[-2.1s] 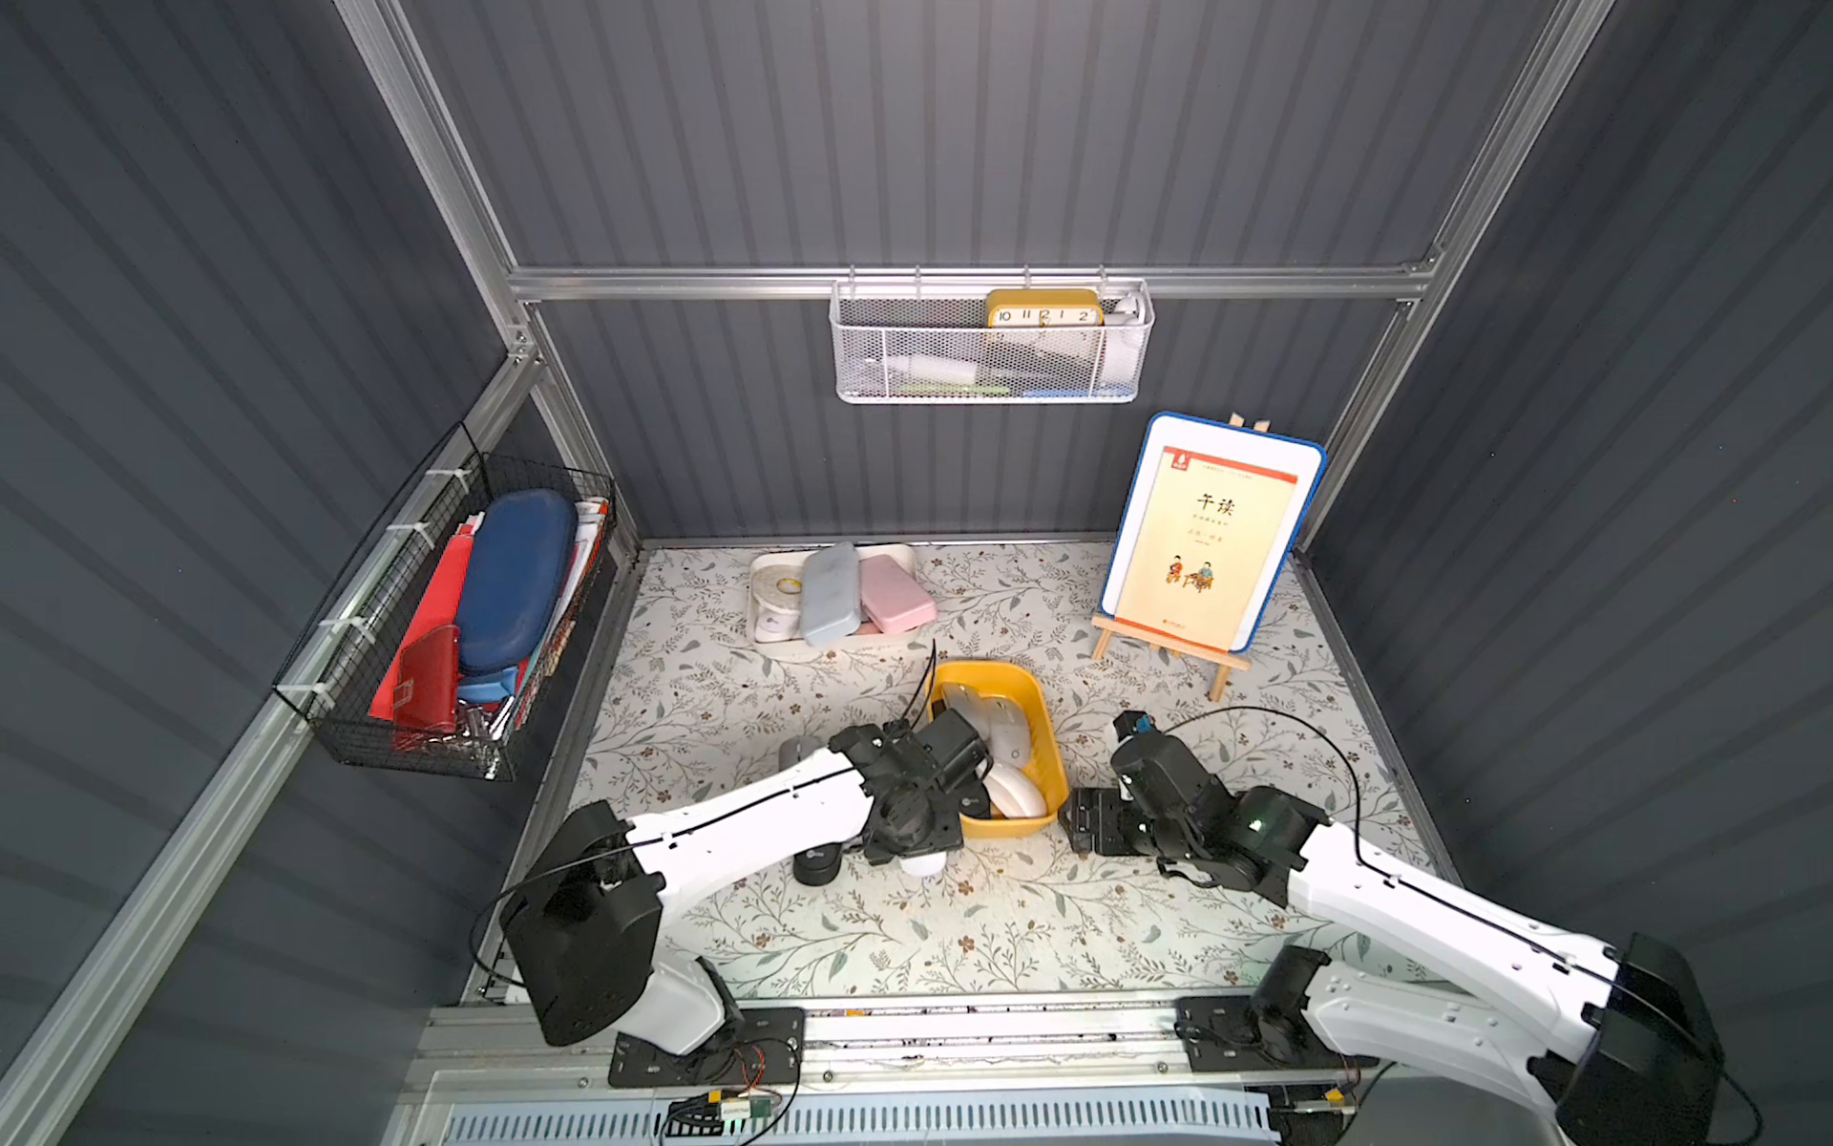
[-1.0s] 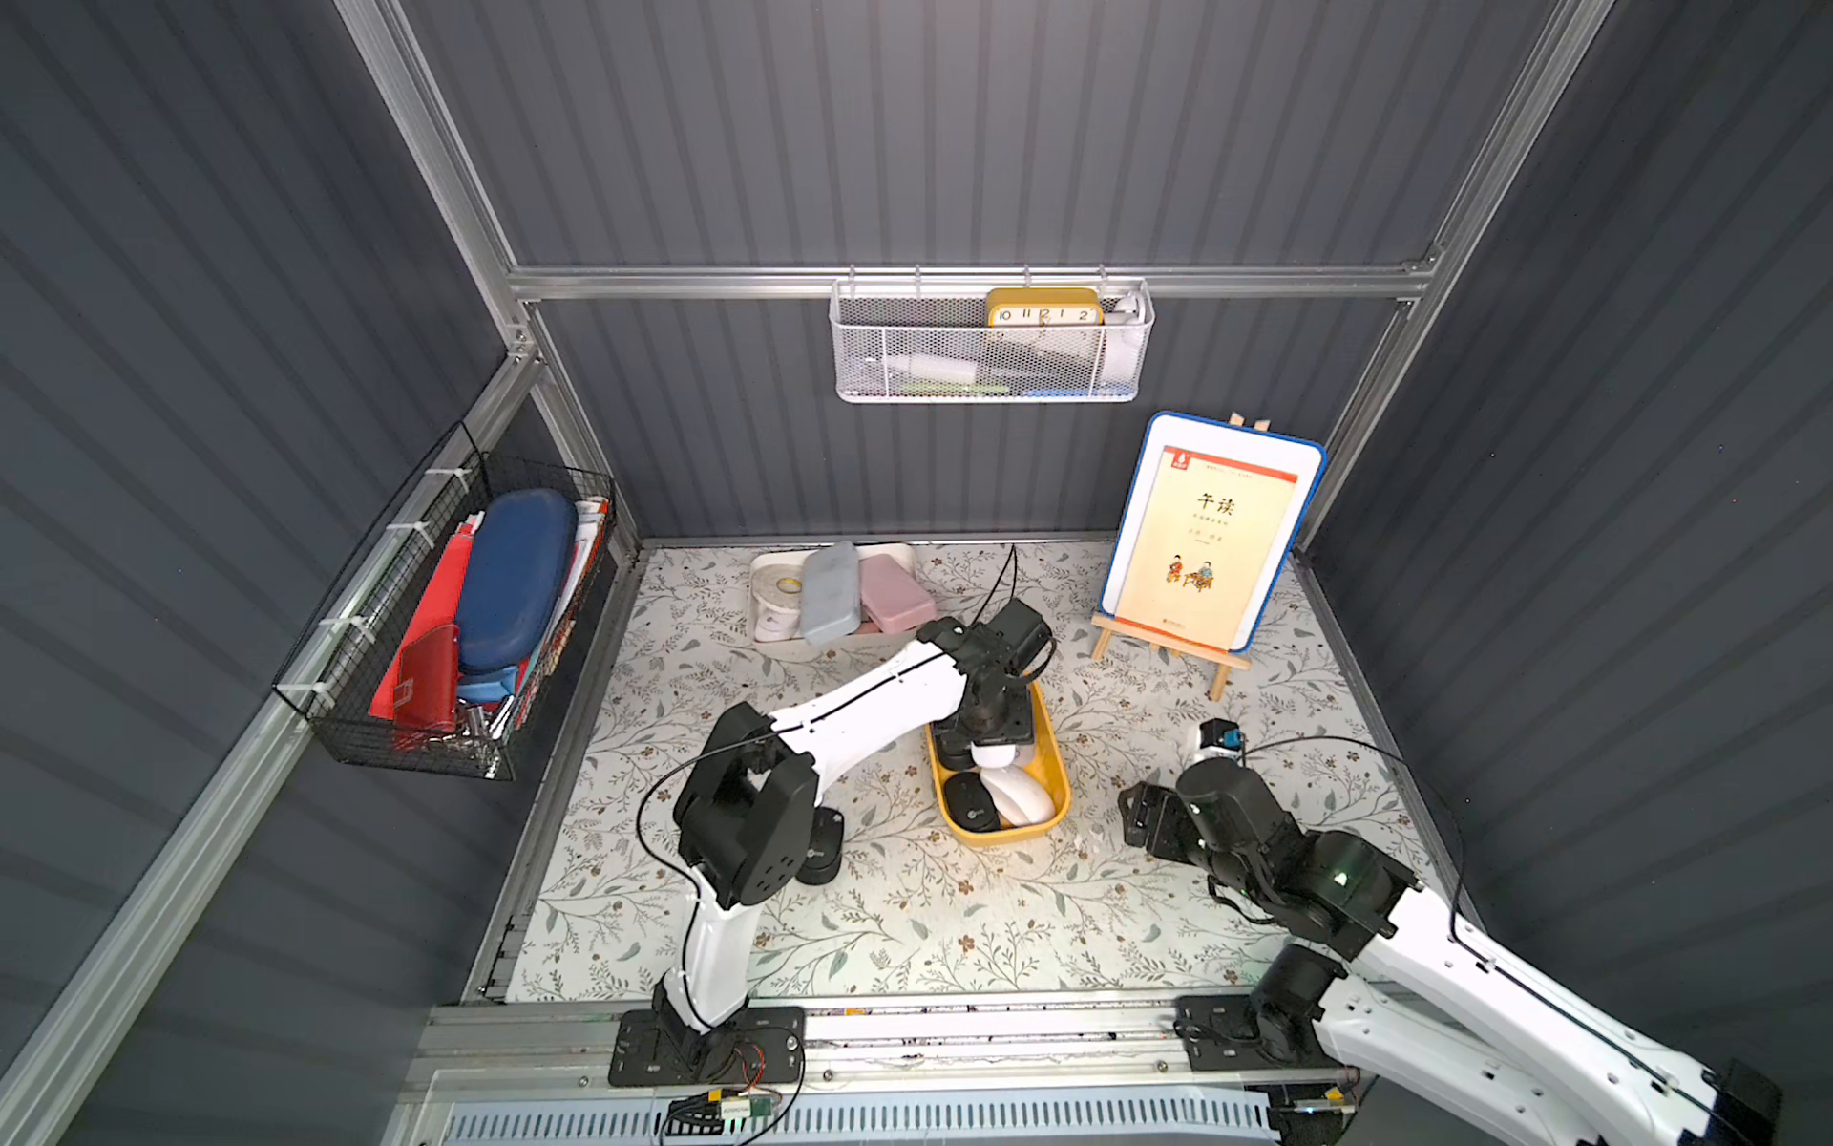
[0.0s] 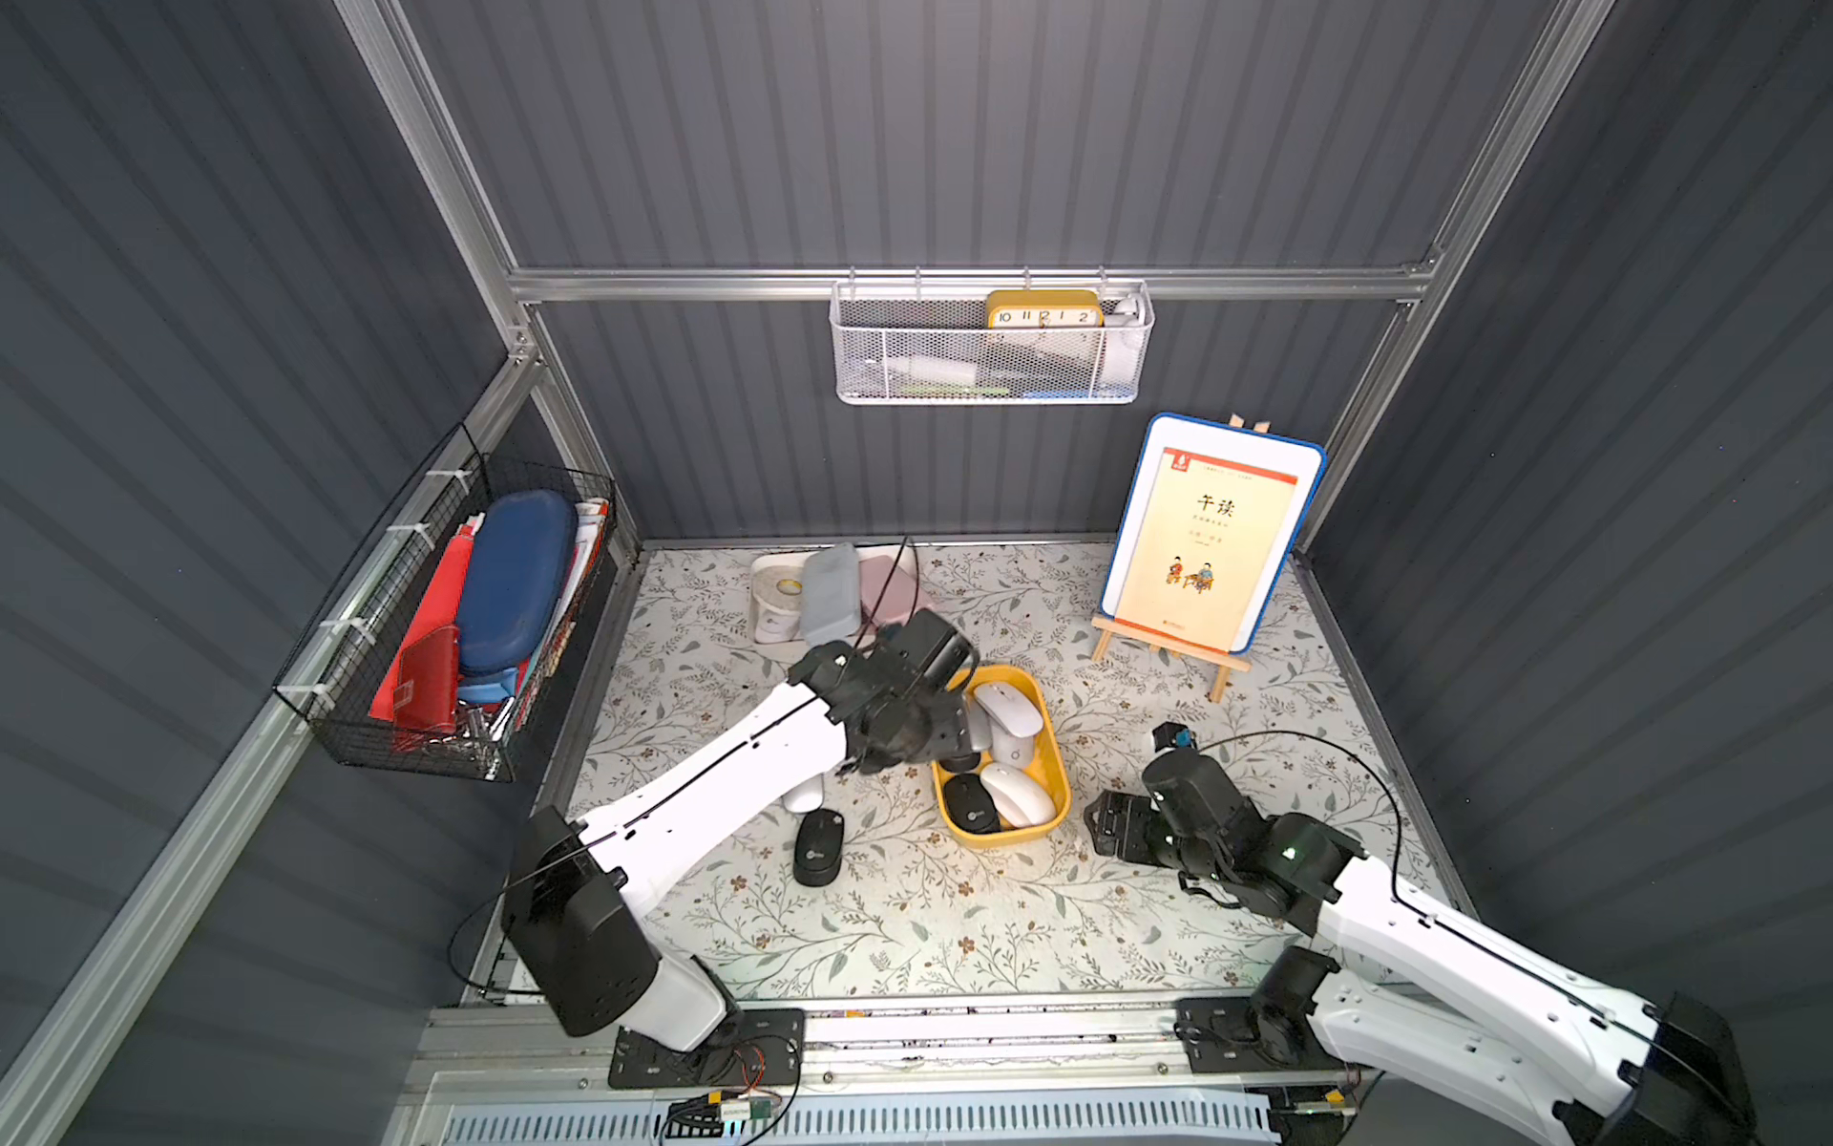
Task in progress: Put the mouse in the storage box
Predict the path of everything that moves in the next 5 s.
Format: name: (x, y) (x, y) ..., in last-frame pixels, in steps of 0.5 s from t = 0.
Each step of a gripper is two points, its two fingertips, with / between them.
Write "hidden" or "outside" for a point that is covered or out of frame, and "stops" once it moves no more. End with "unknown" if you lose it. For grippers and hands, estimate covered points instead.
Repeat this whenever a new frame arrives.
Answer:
black computer mouse: (819, 845) (819, 845) (819, 845) (819, 845) (819, 845) (823, 844) (833, 839) (896, 777) (969, 745) (985, 765) (994, 762)
robot's left gripper: (891, 753)/(951, 740) (788, 880)/(853, 852) (791, 856)/(854, 833) (795, 848)/(856, 831) (793, 862)/(855, 846) (796, 871)/(858, 856) (816, 864)/(858, 854) (871, 779)/(913, 767) (968, 764)/(1008, 756) (976, 782)/(1016, 776) (977, 779)/(1024, 773)
robot's right gripper: (1086, 813)/(1143, 819) (1070, 809)/(1124, 814) (1072, 811)/(1127, 816) (1080, 813)/(1136, 817) (1083, 814)/(1141, 819) (1089, 813)/(1147, 817) (1095, 812)/(1150, 816) (1094, 809)/(1150, 813) (1033, 817)/(1074, 818) (1039, 813)/(1080, 811) (1053, 815)/(1095, 813)

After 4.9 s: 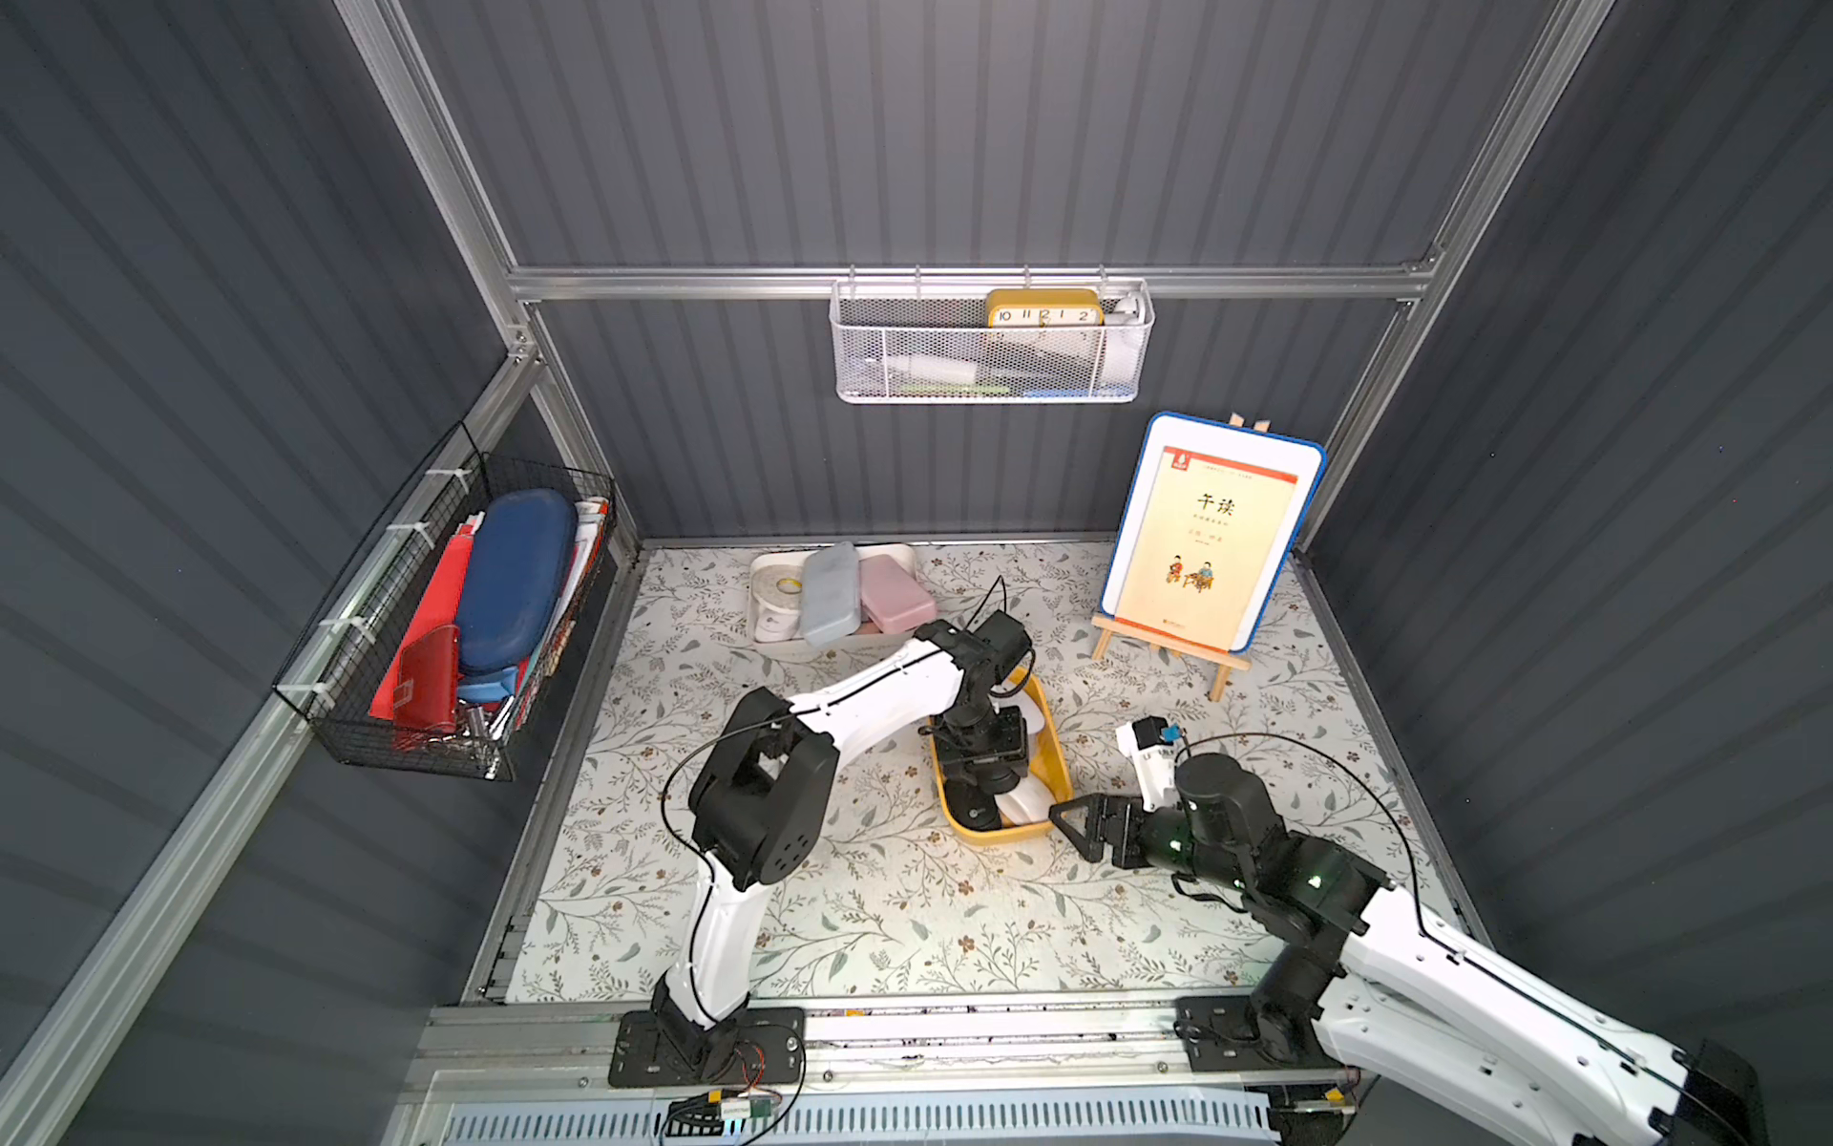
silver computer mouse: hidden (799, 774) (799, 774) (799, 774) (799, 774) (799, 774) (813, 766) (887, 735) (969, 713) (977, 727) (977, 741)
robot's left gripper: (980, 779)/(1022, 774) (969, 769)/(1028, 762) (855, 746)/(916, 722) (769, 772)/(827, 746) (770, 768)/(829, 748) (779, 796)/(831, 779) (794, 793)/(832, 781) (839, 728)/(879, 715) (966, 720)/(1003, 710) (966, 736)/(1005, 725) (968, 753)/(1008, 742)

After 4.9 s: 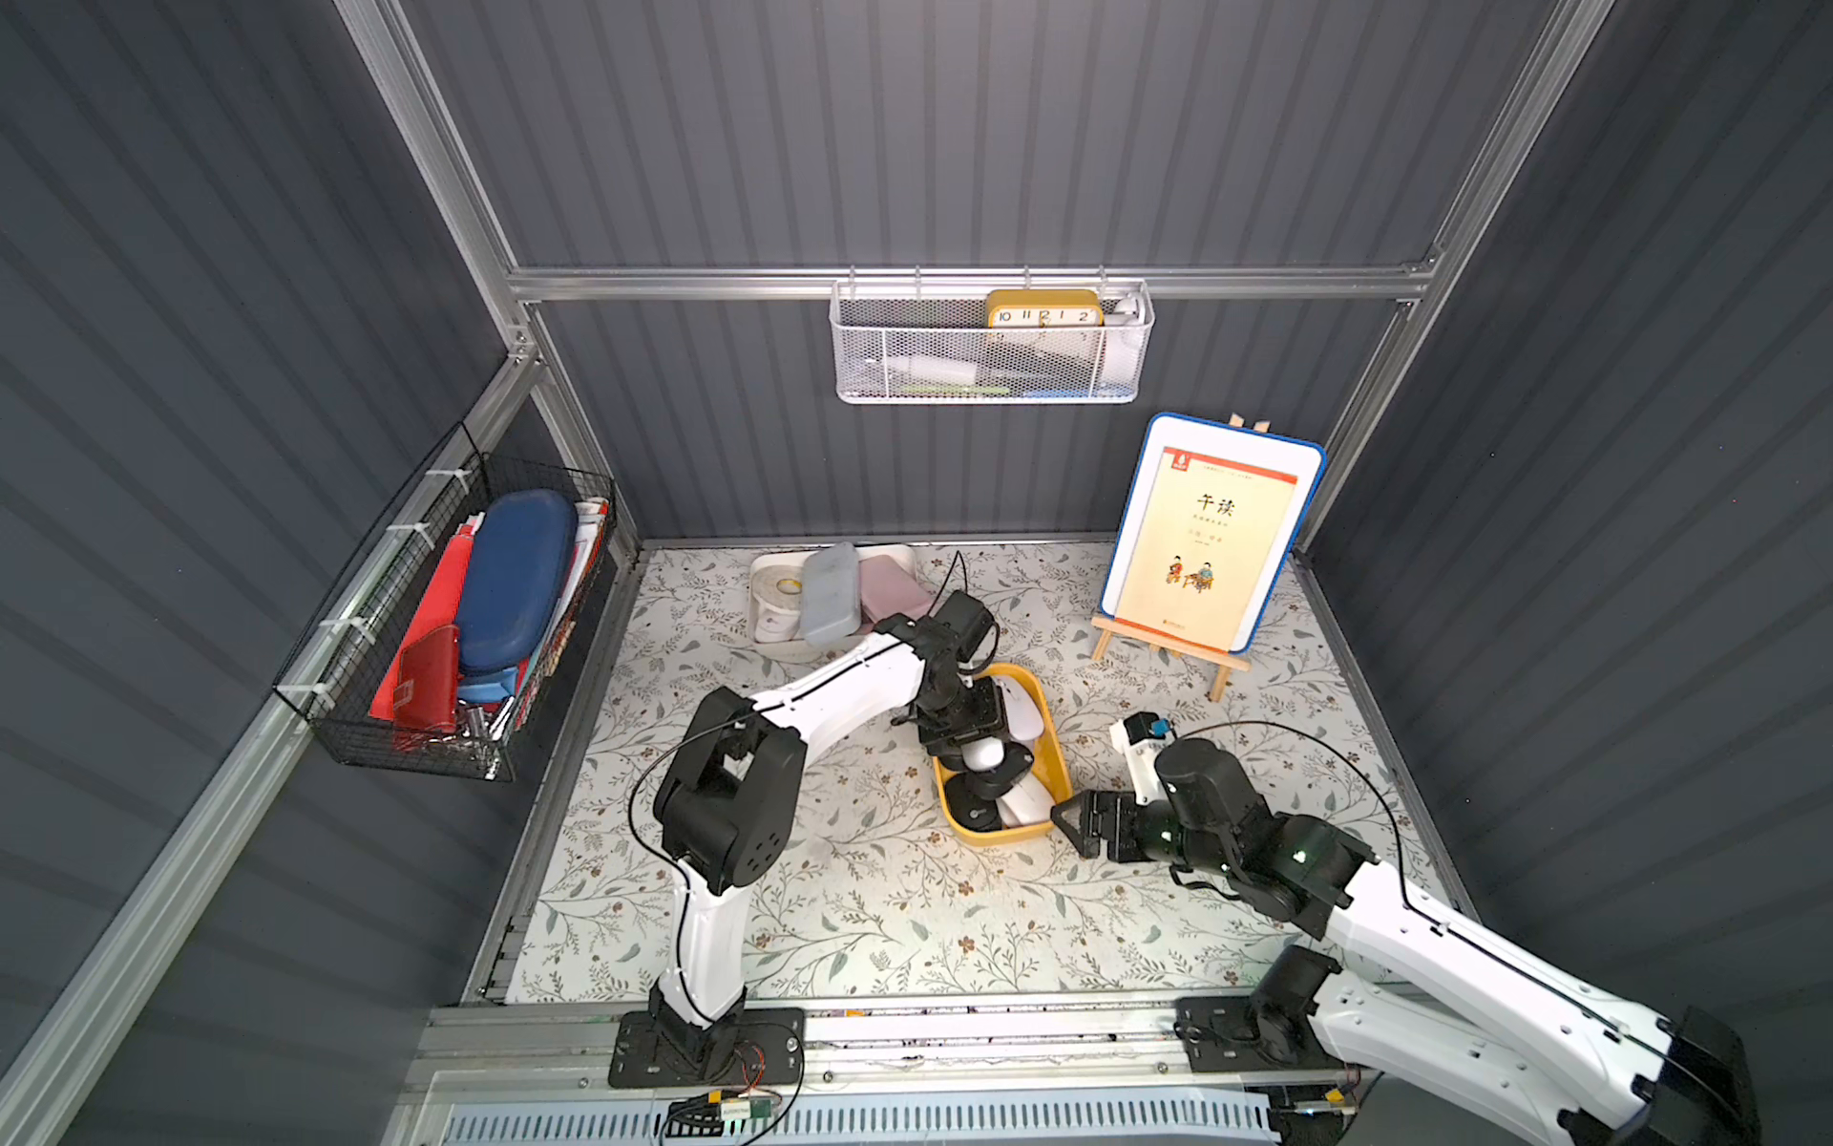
robot's left gripper: (967, 750)/(1007, 739) (970, 783)/(1015, 773) (964, 782)/(1016, 769) (938, 769)/(996, 754) (861, 662)/(941, 652) (676, 658)/(748, 634) (664, 676)/(731, 655) (666, 693)/(731, 672) stops
robot's right gripper: (1054, 813)/(1103, 811) (1054, 816)/(1103, 813) (1051, 818)/(1099, 815) (1051, 810)/(1100, 807) (1135, 666)/(1216, 674) (1186, 664)/(1263, 669) (1158, 675)/(1225, 671) (1161, 706)/(1223, 707) (1158, 689)/(1220, 686) stops

